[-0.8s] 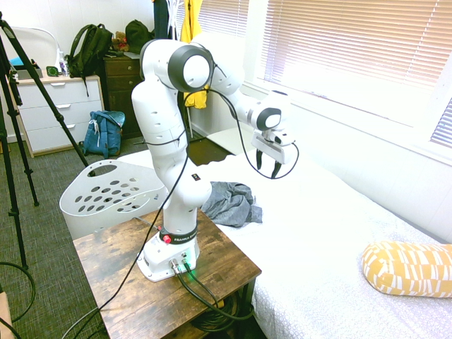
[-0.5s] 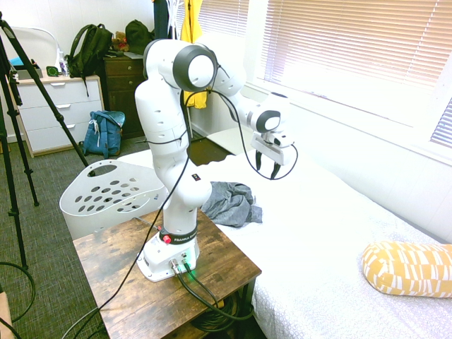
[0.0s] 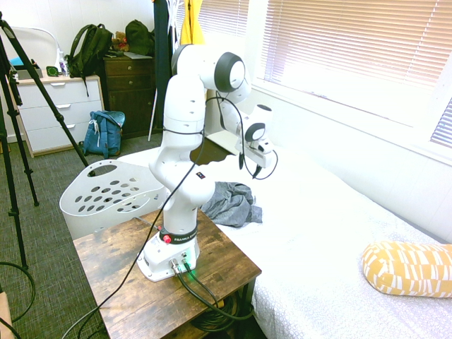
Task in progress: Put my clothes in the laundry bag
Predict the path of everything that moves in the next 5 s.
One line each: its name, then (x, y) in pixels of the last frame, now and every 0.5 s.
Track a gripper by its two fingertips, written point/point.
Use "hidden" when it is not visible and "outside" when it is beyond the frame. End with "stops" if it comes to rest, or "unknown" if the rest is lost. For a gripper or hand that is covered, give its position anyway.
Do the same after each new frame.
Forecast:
gray shirt: (228, 203) (228, 203) (228, 204) (229, 205) (229, 205) (229, 205) (229, 204) (222, 191) (169, 160) (103, 147) (90, 185)
gripper: (255, 177)/(244, 168) (233, 198)/(222, 190) (221, 212)/(210, 204) (219, 215)/(207, 208) (217, 214)/(207, 209) (215, 213)/(210, 210) (216, 208)/(212, 205) (217, 166)/(214, 165) (169, 112)/(166, 111) (93, 119)/(89, 119) (100, 155)/(96, 155)

